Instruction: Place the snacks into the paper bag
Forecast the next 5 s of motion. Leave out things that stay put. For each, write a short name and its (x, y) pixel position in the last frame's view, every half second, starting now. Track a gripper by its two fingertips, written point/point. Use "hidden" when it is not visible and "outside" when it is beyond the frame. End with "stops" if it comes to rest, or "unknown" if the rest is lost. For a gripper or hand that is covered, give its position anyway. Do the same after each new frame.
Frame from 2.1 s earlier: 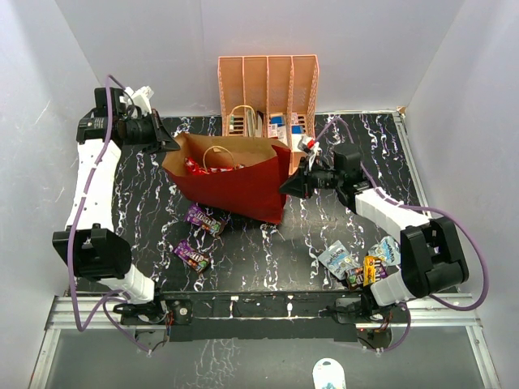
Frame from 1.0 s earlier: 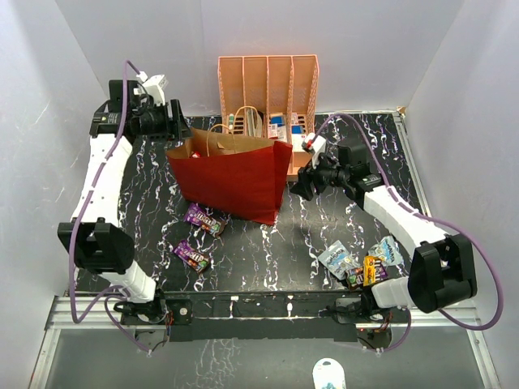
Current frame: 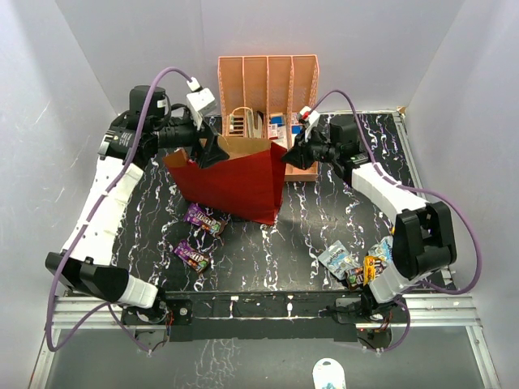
red paper bag: (232, 176) (234, 178) (236, 180) (238, 182) stops
robot's left gripper: (218, 136)/(230, 156) (233, 153)/(241, 177) (243, 163)/(250, 187) (247, 176)/(247, 177) (258, 172)/(258, 173) (264, 174)/(264, 176) (264, 165)/(264, 182) (258, 154)/(261, 181) (241, 143)/(251, 173) (189, 170)/(204, 198) (182, 168)/(199, 193)
robot's right gripper: (281, 158)/(282, 157) (281, 162)/(282, 161) (284, 162)/(284, 160) (286, 160)/(287, 159) (288, 160)/(292, 157) (298, 164)/(305, 159) (301, 164)/(313, 153) (291, 161)/(303, 150) (298, 162)/(312, 151) (324, 215)/(338, 201) (335, 252)/(344, 236)

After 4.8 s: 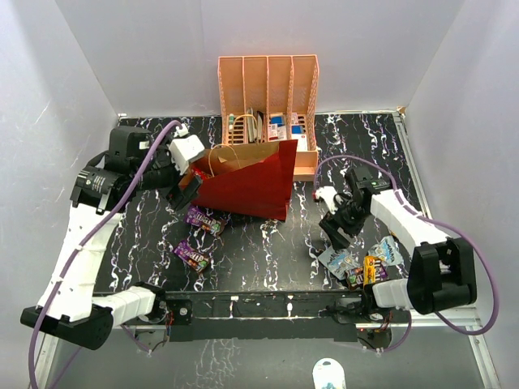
light blue snack packet: (338, 259) (336, 258) (333, 256) (329, 250) (307, 215) (283, 179) (274, 169) (263, 155) (233, 135) (214, 153) (198, 168)
robot's left gripper: (182, 168)/(199, 194) (182, 167)/(200, 192) (184, 167)/(201, 193) (182, 158)/(202, 182) (199, 148)/(217, 173) (247, 147)/(256, 173) (269, 155)/(271, 166) (268, 155)/(268, 157) (203, 112)/(204, 114) (192, 145)/(193, 147) (192, 155)/(199, 163)
robot's right gripper: (334, 248)/(345, 233) (334, 255)/(342, 240) (333, 251)/(336, 244) (329, 235)/(329, 234) (320, 193)/(320, 191) (296, 159)/(296, 158) (281, 155)/(281, 153) (279, 161)/(282, 146) (292, 162)/(300, 142) stops

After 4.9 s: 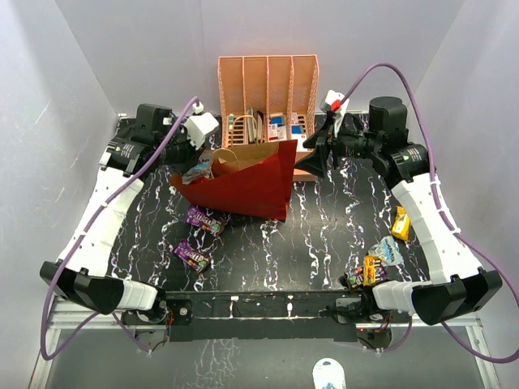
yellow candy packet: (401, 224) (401, 224) (401, 224) (401, 224) (400, 224) (395, 218) (357, 189) (311, 169) (267, 185) (263, 189) (260, 192)
robot's left gripper: (194, 158)/(198, 162) (181, 143)/(196, 160) (176, 147)/(195, 167) (179, 149)/(197, 170) (181, 151)/(199, 172) (185, 149)/(202, 170) (204, 149)/(218, 169) (244, 159)/(247, 187) (261, 159)/(255, 191) (261, 177)/(258, 190) (257, 179)/(255, 189)
robot's right gripper: (293, 163)/(302, 144) (296, 161)/(306, 143) (352, 187)/(375, 179) (389, 218)/(415, 216) (391, 227)/(412, 227) (392, 224)/(399, 224) (381, 186)/(386, 185) (305, 172)/(307, 167) (268, 193)/(267, 187) (263, 196)/(262, 190) (263, 202)/(262, 185)

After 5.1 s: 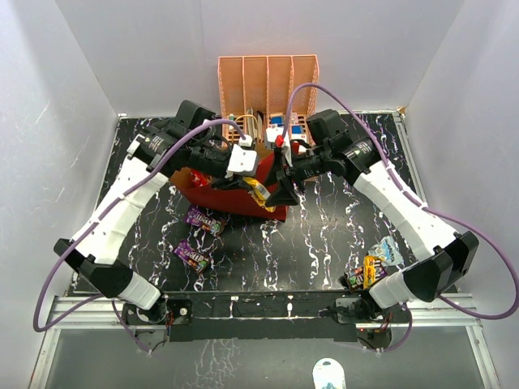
yellow candy packet: (259, 193) (215, 172) (203, 163) (213, 161) (225, 163) (239, 177) (246, 189) hidden hidden hidden hidden
robot's left gripper: (255, 180)/(253, 188) (214, 166)/(215, 173) (165, 143)/(169, 149) (193, 148)/(196, 153) (213, 156)/(216, 160) (236, 166)/(239, 170) (234, 163)/(241, 174) (235, 159)/(243, 171) (238, 150)/(245, 162) (235, 155)/(241, 167) (220, 149)/(229, 161)
robot's right gripper: (264, 203)/(263, 184) (282, 189)/(286, 167) (289, 182)/(295, 162) (291, 184)/(298, 163) (292, 186)/(299, 165) (295, 185)/(303, 165) (295, 183)/(302, 163) (280, 183)/(288, 165) (273, 146)/(290, 130) (263, 142)/(278, 131) (274, 141)/(277, 138)

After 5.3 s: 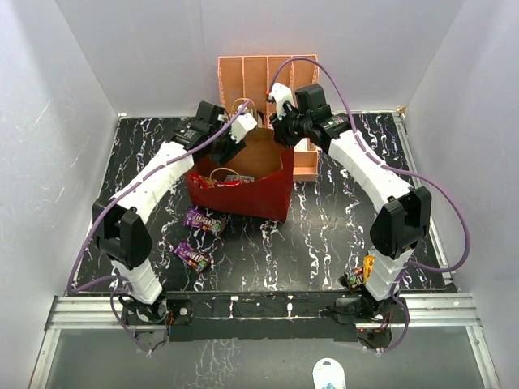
robot's left gripper: (218, 147)/(227, 158) (222, 148)/(232, 159) (223, 148)/(233, 160) (216, 151)/(227, 166) (184, 142)/(197, 157) (173, 187)/(186, 202) (173, 238)/(182, 252) (173, 227)/(182, 241) (173, 220)/(181, 237) (173, 246)/(176, 264) (173, 243)/(177, 259)
robot's right gripper: (276, 139)/(278, 137) (279, 138)/(284, 134) (274, 143)/(285, 133) (279, 140)/(288, 132) (287, 137)/(295, 132) (286, 138)/(293, 132) (284, 140)/(291, 135) stops

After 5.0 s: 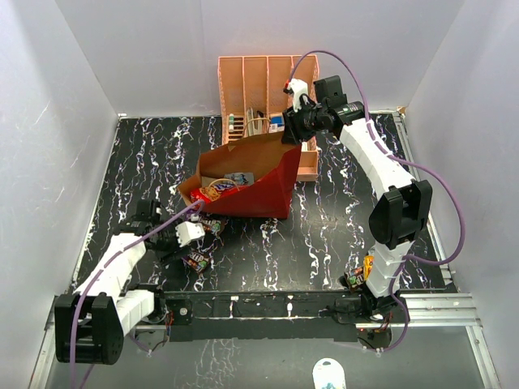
purple candy packet: (191, 256) (195, 259) (193, 259) (195, 242) (190, 216) (186, 166) (215, 162) (245, 160) (251, 165) (253, 172) (254, 180)
robot's left gripper: (173, 243)/(178, 259) (177, 250)/(178, 253) (177, 250)/(178, 252) (174, 238)/(175, 239) (167, 203)/(167, 204) (161, 149)/(162, 150) (195, 130)/(196, 131) (233, 138)/(233, 140) (229, 135)/(240, 150) (159, 131)/(181, 147) (141, 193)/(162, 198)

